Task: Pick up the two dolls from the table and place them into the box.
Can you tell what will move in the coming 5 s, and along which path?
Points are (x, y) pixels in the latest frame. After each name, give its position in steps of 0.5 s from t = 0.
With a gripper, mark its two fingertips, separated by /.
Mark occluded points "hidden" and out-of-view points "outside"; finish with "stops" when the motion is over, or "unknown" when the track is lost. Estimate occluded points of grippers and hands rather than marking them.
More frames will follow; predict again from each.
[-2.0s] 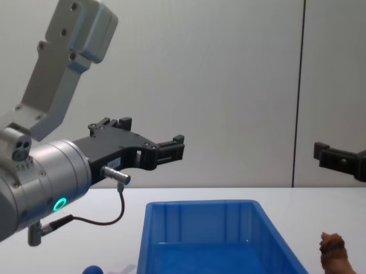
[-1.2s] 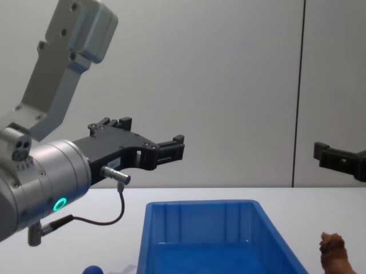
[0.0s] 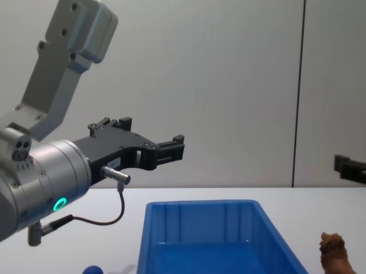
pink toy pig: hidden hidden hidden hidden hidden (363, 229) (344, 189) (288, 185) (248, 228) (208, 272) (208, 272)
robot's right gripper: (336, 164)/outside (362, 192)/outside outside outside outside outside (336, 201)/(355, 196) (275, 190)/(292, 185) (234, 197)/(263, 187) (244, 201)/(287, 185) (284, 208)/(331, 193)

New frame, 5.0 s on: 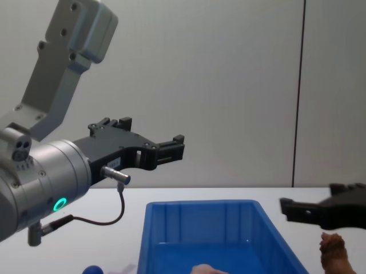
brown toy lion: (338, 260) (338, 260) (338, 260) (338, 260) (329, 249) (317, 211) (287, 192) (252, 216) (217, 240) (204, 250) (204, 250)
robot's left gripper: (128, 125)/(177, 143) (128, 125)/(177, 143) (128, 125)/(177, 143) (128, 125)/(177, 143) (128, 125)/(177, 143) (128, 125)/(177, 143) (128, 125)/(177, 143) (128, 125)/(177, 143) (128, 125)/(177, 143) (128, 125)/(177, 143) (120, 132)/(168, 149)
robot's right gripper: (284, 208)/(331, 193) (314, 235)/(363, 220) (316, 272)/(365, 256) outside outside (313, 231)/(327, 225) (276, 200)/(289, 194) (241, 203)/(268, 191) (251, 204)/(295, 188) (287, 201)/(334, 189) (303, 201)/(351, 190)

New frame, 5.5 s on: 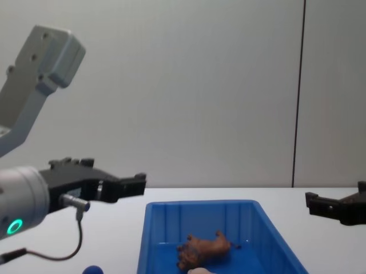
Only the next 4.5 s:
blue gourd-shaped toy: (93, 272) (93, 272) (93, 272) (92, 273) (91, 273) (89, 268) (106, 217) (148, 223) (175, 267) (177, 267)
robot's left gripper: (92, 164)/(140, 179) (68, 210)/(116, 224) (59, 240)/(108, 253) (69, 257)/(114, 269) outside (82, 262)/(96, 267) (103, 205)/(113, 209) (151, 169)/(162, 173) (198, 153)/(233, 164) (217, 146)/(265, 162)

